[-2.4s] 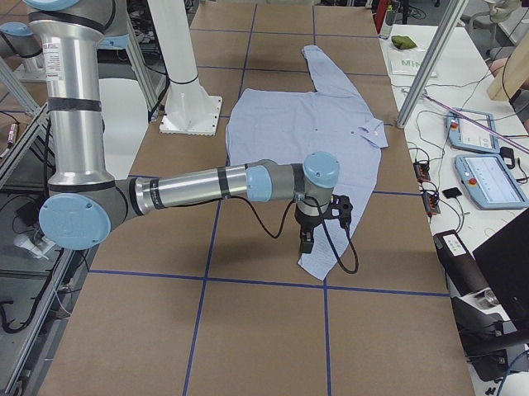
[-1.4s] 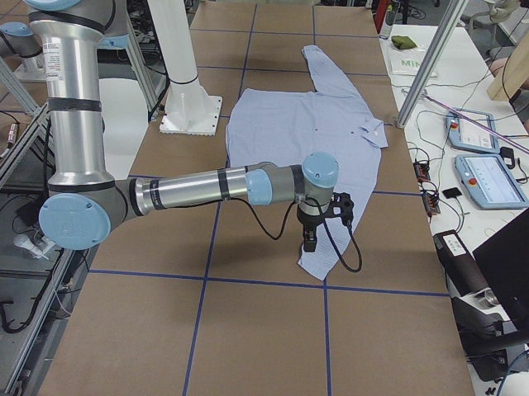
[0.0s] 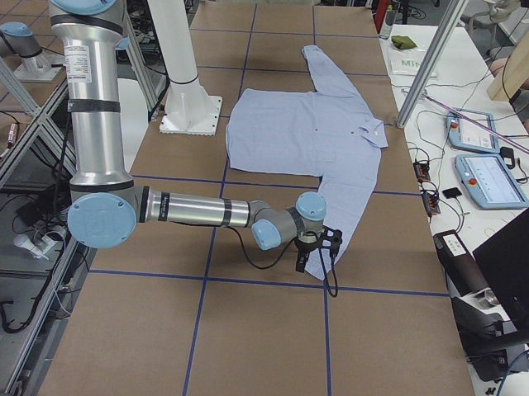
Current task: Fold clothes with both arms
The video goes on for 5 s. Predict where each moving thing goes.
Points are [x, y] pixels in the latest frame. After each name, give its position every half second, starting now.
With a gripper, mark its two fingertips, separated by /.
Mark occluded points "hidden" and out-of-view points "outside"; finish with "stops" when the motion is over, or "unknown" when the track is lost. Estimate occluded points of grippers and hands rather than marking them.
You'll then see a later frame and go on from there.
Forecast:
light blue shirt: [314, 144] [314, 144] [314, 143] [314, 141] [313, 140] [312, 136] [310, 131] stops
robot's left gripper: outside outside outside outside outside outside outside outside outside outside/[317, 6] [322, 18]/[321, 24]
robot's right gripper: [307, 248]/[301, 269] [306, 253]/[299, 271] [304, 257]/[300, 267] [306, 253]/[306, 253] [326, 209]/[326, 209] [338, 142]/[338, 142] [338, 101]/[338, 102] [333, 92]/[333, 92] [329, 88]/[328, 93] [328, 83]/[324, 98] [331, 114]/[325, 131]

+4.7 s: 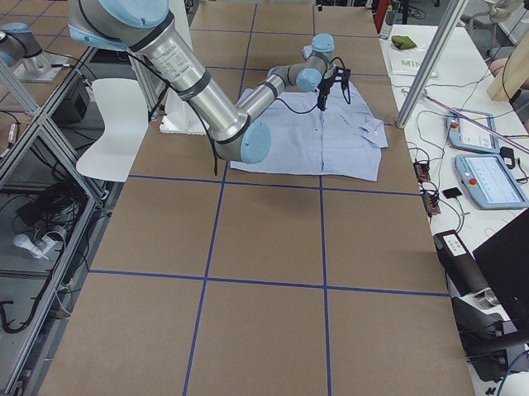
robot's left gripper: [322, 6]/[320, 12] [320, 28]/[320, 33] [313, 41]/[315, 46] [308, 44]/[310, 48] [307, 46]/[308, 48] [309, 48]/[309, 48] [323, 49]/[323, 49] [335, 61]/[335, 61] [336, 88]/[336, 88] [331, 105]/[331, 105] [322, 119]/[322, 119]
robot's right gripper: [327, 96]/[323, 111] [334, 130]/[328, 148] [330, 164]/[324, 184] [330, 170]/[324, 190] [331, 170]/[325, 190] [331, 171]/[325, 191] [328, 170]/[323, 190] [323, 174]/[318, 195] [321, 177]/[316, 199] stops

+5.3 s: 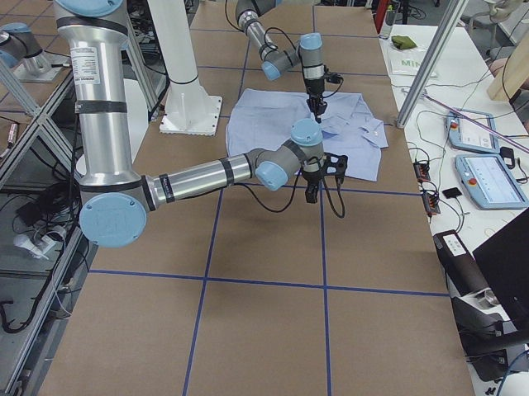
robot's left gripper: [319, 123]/[319, 124] [316, 128]/[317, 128] [313, 127]/[316, 128] [305, 106]/[308, 106] [303, 75]/[304, 75] [303, 69]/[304, 69] [302, 67]/[303, 67] [301, 67]/[303, 67] [294, 67]/[296, 67] [261, 76]/[263, 78] [250, 80]/[253, 82]
robot's right gripper: [320, 178]/[315, 201] [320, 178]/[315, 200] [316, 169]/[311, 191] [292, 144]/[284, 162] [253, 139]/[241, 152] [241, 156]/[228, 166] [239, 162]/[228, 170] [236, 165]/[230, 168] [231, 162]/[231, 163] stops

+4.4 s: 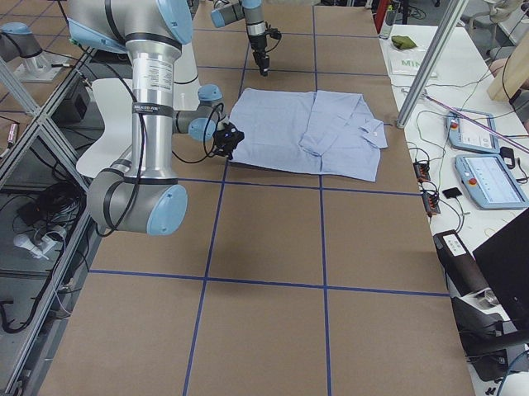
robot's left gripper: [264, 75]/[267, 77] [251, 79]/[253, 82] [248, 86]/[251, 88] [249, 89]/[251, 91] [248, 88]/[251, 90] [248, 88]/[250, 90] [249, 90]/[249, 90] [248, 88]/[250, 91] [247, 89]/[249, 92] [247, 90]/[248, 91] [247, 88]/[247, 88]

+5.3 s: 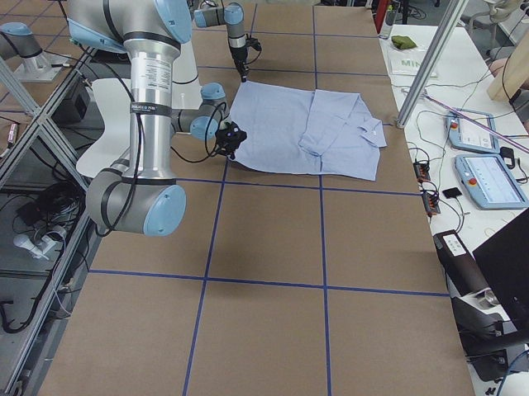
light blue shirt: [305, 131] [304, 129] [303, 127] [309, 125] [320, 124] [325, 126] [329, 127] stops
robot's left gripper: [244, 82]/[244, 82] [234, 77]/[234, 77] [234, 75]/[234, 75] [267, 61]/[267, 61] [302, 48]/[302, 48] [323, 59]/[323, 59] [340, 74]/[340, 74] [345, 80]/[345, 80] [345, 84]/[345, 84] stops
robot's right gripper: [233, 158]/[233, 159] [232, 154]/[231, 154] [232, 147]/[232, 147] [262, 133]/[262, 134] [300, 126]/[300, 127] [330, 137]/[329, 137] [339, 151]/[339, 151] [343, 155]/[343, 155] [344, 161]/[344, 161] [347, 164]/[347, 164] [348, 164]/[348, 164]

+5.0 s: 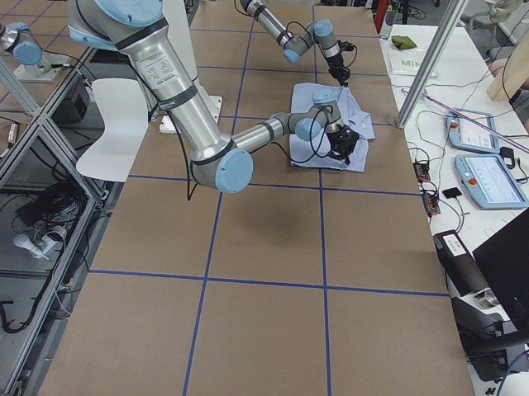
light blue shirt: [330, 128] [330, 128] [330, 128] [330, 128] [330, 128] [330, 128] [329, 127] [304, 132] [268, 140] [264, 141] [261, 141]
robot's left gripper: [343, 85]/[346, 86] [347, 78]/[352, 78] [345, 68]/[350, 68] [344, 65]/[348, 65] [343, 65]/[348, 65] [343, 65]/[348, 65] [343, 65]/[347, 65] [340, 64]/[344, 64] [312, 72]/[317, 72] [283, 87]/[288, 87] [274, 93]/[279, 95]
robot's right gripper: [348, 164]/[348, 164] [350, 161]/[349, 162] [348, 144]/[337, 153] [315, 151]/[302, 160] [303, 160]/[289, 168] [300, 159]/[288, 166] [294, 159]/[294, 159] [261, 146]/[261, 146] [205, 137]/[205, 137] [211, 130]/[201, 134] [248, 115]/[231, 125]

